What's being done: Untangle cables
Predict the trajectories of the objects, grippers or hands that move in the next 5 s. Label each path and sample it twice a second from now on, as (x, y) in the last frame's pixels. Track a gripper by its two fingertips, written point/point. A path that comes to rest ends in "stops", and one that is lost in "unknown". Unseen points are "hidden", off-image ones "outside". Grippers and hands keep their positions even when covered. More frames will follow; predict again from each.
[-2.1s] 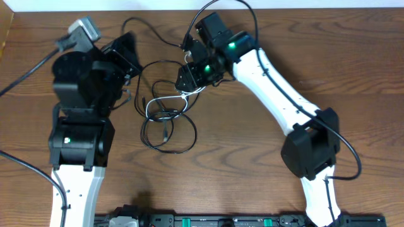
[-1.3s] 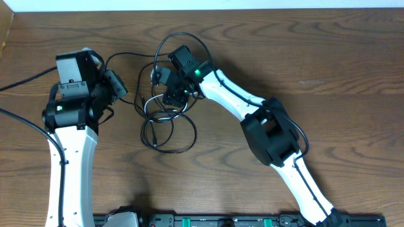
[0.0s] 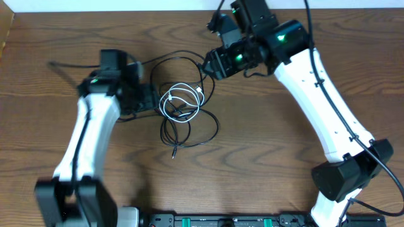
white cable: (181, 102) (183, 102) (183, 103) (175, 83) (168, 53) (172, 38) (172, 37) (165, 34) (155, 38) (146, 46) (157, 53)
short black cable: (181, 87) (181, 87) (181, 87) (183, 90) (184, 91) (180, 85) (174, 89) (175, 85) (179, 77) (183, 71) (184, 72)
long black cable: (175, 108) (175, 108) (175, 108) (180, 106) (183, 100) (175, 96) (166, 99) (174, 99) (183, 98) (189, 99) (195, 113)
robot's left gripper: (139, 105)/(158, 100) (157, 104)/(173, 106) (159, 107)/(169, 108) (162, 102)/(163, 102) (164, 49)/(165, 49) (166, 26)/(167, 25) (166, 28)/(167, 28) (163, 21)/(163, 21) outside (140, 31)/(141, 31) (151, 48)/(152, 48)
robot's right gripper: (204, 69)/(219, 63) (214, 69)/(230, 63) (215, 69)/(231, 63) (215, 70)/(232, 62) (204, 77)/(218, 69) (195, 75)/(207, 62) (200, 71)/(204, 60) (193, 85)/(193, 85) (210, 93)/(210, 93) (219, 85)/(234, 79) (210, 65)/(223, 47)

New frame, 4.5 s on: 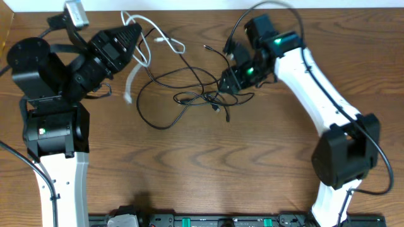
white cable: (146, 45) (156, 53) (163, 60) (161, 66) (213, 39) (312, 45) (306, 80) (310, 83) (315, 78) (314, 69) (289, 54)
short black cable: (183, 71) (184, 72) (185, 72) (186, 71) (190, 69) (215, 77) (234, 80) (238, 79) (238, 77) stops
long black cable: (188, 98) (195, 113) (199, 123) stops
robot's left gripper: (139, 28)/(139, 27) (150, 48)/(151, 48) (148, 42)/(149, 42) (151, 43)/(152, 42) (145, 61)/(151, 45) (129, 78)/(144, 68) (160, 81)/(177, 76) (219, 74)/(237, 81) (249, 93)/(263, 104) (241, 93)/(241, 94) (227, 54)/(228, 55)
robot's right gripper: (219, 88)/(233, 83) (212, 65)/(226, 47) (177, 82)/(187, 57) (153, 75)/(160, 59) (221, 30)/(221, 30) (338, 28)/(338, 28) (324, 66)/(324, 66) (334, 64)/(334, 64) (337, 66)/(337, 66) (337, 64)/(337, 64) (329, 58)/(329, 58)

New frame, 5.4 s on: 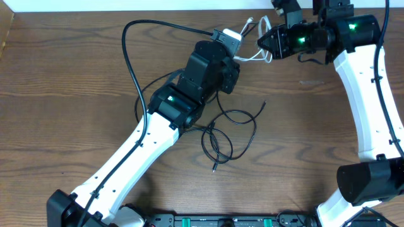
white cable: (256, 43) (340, 62) (391, 84) (389, 105) stops
short black cable: (237, 85) (225, 73) (219, 67) (224, 65) (235, 56) (238, 54) (362, 44) (386, 82) (377, 68) stops
robot's left gripper: (230, 56)/(232, 57) (177, 42)/(179, 42) (176, 50)/(178, 50) (198, 39)/(200, 39) (212, 25)/(213, 26) (212, 37)/(213, 38) (202, 62)/(216, 61) (200, 66)/(214, 67) (168, 101)/(183, 98) (106, 112)/(125, 98) (99, 116)/(119, 101)
robot's right gripper: (260, 43)/(260, 43) (318, 38)/(318, 38) outside (356, 40)/(381, 51) (260, 34)/(275, 15) (241, 23)/(241, 23) outside outside (394, 23)/outside (226, 85)/(246, 69) (191, 144)/(209, 129)

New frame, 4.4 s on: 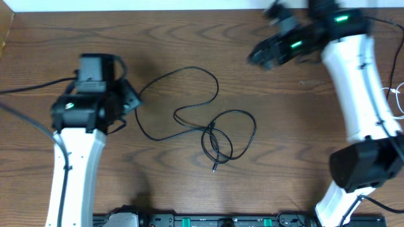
long black cable: (199, 123) (199, 123) (199, 124) (203, 119) (253, 102) (332, 93) (379, 88) stops
robot's left gripper: (117, 108)/(134, 96) (99, 116)/(119, 101) (99, 116)/(119, 101) (99, 116)/(119, 101) (99, 116)/(119, 100) (99, 116)/(119, 101) (95, 120)/(124, 98) stops
robot's right gripper: (248, 61)/(270, 49) (193, 143)/(211, 129) (197, 142)/(214, 126) (203, 132)/(203, 132) (312, 22)/(312, 22) outside (387, 33)/outside (339, 71)/(381, 78) (310, 64)/(353, 49) (292, 124)/(330, 111) (286, 134)/(321, 122)

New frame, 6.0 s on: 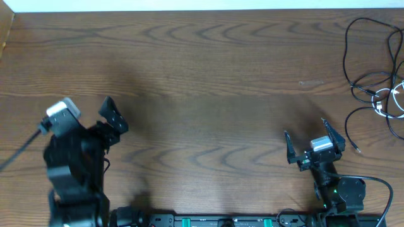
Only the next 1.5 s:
robot's left gripper: (78, 116)/(110, 98) (109, 123)/(143, 121) (113, 129)/(146, 127) (113, 129)/(146, 127)

